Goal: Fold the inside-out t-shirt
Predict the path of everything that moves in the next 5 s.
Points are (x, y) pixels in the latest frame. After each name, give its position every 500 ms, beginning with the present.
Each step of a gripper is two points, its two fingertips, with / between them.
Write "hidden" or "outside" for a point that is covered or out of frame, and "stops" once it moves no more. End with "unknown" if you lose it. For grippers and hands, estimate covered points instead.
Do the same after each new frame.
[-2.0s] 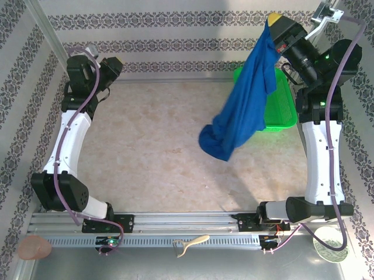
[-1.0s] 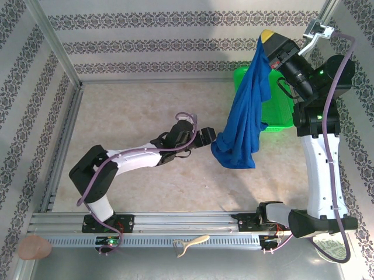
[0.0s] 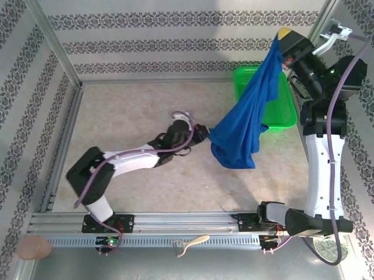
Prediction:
blue t-shirt: (247, 114) (231, 105) (200, 122) (186, 121) (186, 124) (187, 123) (188, 123) (188, 133) (187, 147) stops
robot's left gripper: (208, 129)/(208, 129) (146, 76)/(146, 76) (121, 60)/(121, 60) (126, 64)/(137, 57) (122, 109)/(136, 102) (130, 162)/(146, 158) (141, 155)/(147, 153) (135, 136)/(135, 136) (132, 130)/(137, 126) (126, 140)/(137, 133) (127, 142)/(138, 135)
robot's right gripper: (282, 30)/(282, 30) (302, 35)/(302, 35) (257, 35)/(257, 35) (216, 37)/(225, 43) (218, 119)/(229, 122) (218, 175)/(230, 177) (221, 168)/(222, 168) (235, 154)/(235, 154) (224, 124)/(233, 129) (224, 150)/(232, 152) (215, 150)/(222, 152)

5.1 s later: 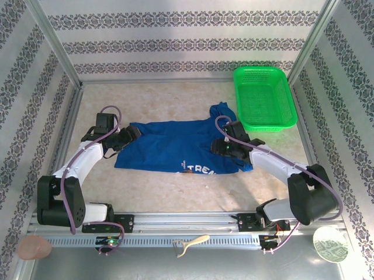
robot's left gripper: (127, 142)/(138, 135) (127, 141)/(138, 133) (124, 134)/(137, 127) (125, 131)/(139, 126) (137, 132)/(137, 132) (125, 102)/(125, 102) (126, 160)/(136, 152) (128, 156)/(137, 150) (134, 153)/(141, 148) (137, 154)/(143, 151) (137, 158)/(144, 154)
robot's right gripper: (214, 147)/(222, 149) (218, 142)/(218, 142) (228, 125)/(228, 125) (233, 149)/(233, 150) (235, 147)/(235, 147) (242, 110)/(242, 110) (241, 156)/(242, 157) (241, 155)/(241, 156) stops

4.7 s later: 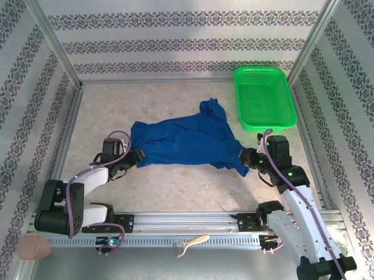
blue t-shirt: (188, 139) (188, 139) (188, 139) (200, 134) (198, 136) (196, 138) (196, 138) (196, 138) (196, 138) (196, 138) (196, 131)
robot's left gripper: (137, 158)/(143, 155) (138, 157)/(143, 154) (139, 152)/(139, 151) (135, 128)/(135, 128) (144, 142)/(148, 140) (142, 148)/(148, 145) (144, 146)/(150, 144) (146, 145)/(151, 143) (143, 147)/(149, 144) (147, 143)/(151, 142) (148, 144)/(148, 144)
robot's right gripper: (241, 153)/(241, 154) (241, 153)/(241, 153) (241, 150)/(241, 150) (246, 122)/(246, 122) (246, 129)/(246, 129) (247, 127)/(247, 127) stops

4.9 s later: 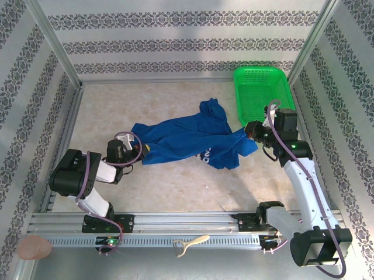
blue t-shirt: (196, 138) (196, 104) (196, 93) (200, 97) (206, 91) (198, 126) (192, 146) stops
robot's left gripper: (148, 147)/(148, 147) (133, 77)/(133, 77) (106, 40)/(106, 39) (125, 62)/(125, 62) (115, 56)/(115, 56) (129, 88)/(129, 88) (153, 118)/(155, 117) (144, 120)/(152, 115) (145, 135)/(154, 131) (143, 137)/(152, 133) (145, 134)/(154, 130)
robot's right gripper: (247, 127)/(247, 127) (267, 82)/(268, 82) (313, 45)/(313, 45) (275, 59)/(275, 59) (287, 54)/(287, 54) (264, 89)/(264, 90) (245, 120)/(245, 120) stops

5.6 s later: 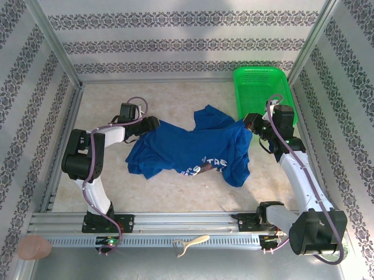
robot's left gripper: (151, 128)/(158, 124) (150, 125)/(157, 122) (147, 126)/(155, 123) (150, 129)/(157, 126) (151, 130)/(155, 129) (154, 124)/(154, 124) (158, 118)/(158, 118) (156, 123)/(161, 122) (154, 122)/(160, 120) (157, 124)/(162, 122) (160, 122)/(161, 122)

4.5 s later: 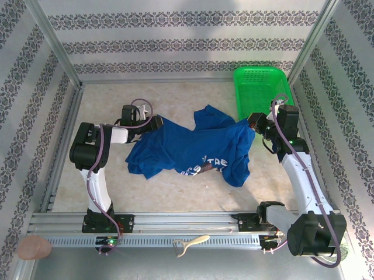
blue t-shirt: (193, 146) (193, 146) (194, 126) (195, 105) (190, 89) (179, 69) (186, 71) (185, 121) (181, 131) (180, 134) (180, 134)
robot's left gripper: (157, 124)/(162, 122) (160, 123)/(161, 123) (98, 30)/(98, 30) (71, 20)/(71, 20) (91, 24)/(91, 24) (87, 5)/(87, 5) (110, 74)/(110, 74) (122, 136)/(122, 136) (116, 151)/(116, 151) (100, 148)/(108, 140) (121, 134)/(128, 126)
robot's right gripper: (250, 117)/(250, 117) (250, 116)/(251, 117) (290, 53)/(290, 53) (330, 32)/(330, 32) (295, 16)/(296, 16) outside (241, 92)/(241, 92) (229, 162)/(229, 162) (229, 171)/(229, 171) (227, 165)/(235, 168) (229, 119)/(236, 124)

